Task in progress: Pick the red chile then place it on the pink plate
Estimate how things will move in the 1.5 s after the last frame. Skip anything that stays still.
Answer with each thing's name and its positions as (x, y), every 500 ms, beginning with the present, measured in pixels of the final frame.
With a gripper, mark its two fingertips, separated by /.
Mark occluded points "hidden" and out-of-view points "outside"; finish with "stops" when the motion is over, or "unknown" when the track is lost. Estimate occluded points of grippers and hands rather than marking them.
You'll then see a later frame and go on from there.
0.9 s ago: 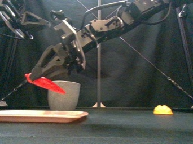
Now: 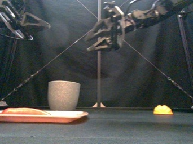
right gripper: (85, 40)/(87, 50) (134, 18)/(130, 28) (163, 7)/(155, 17) (164, 9)/(156, 19)

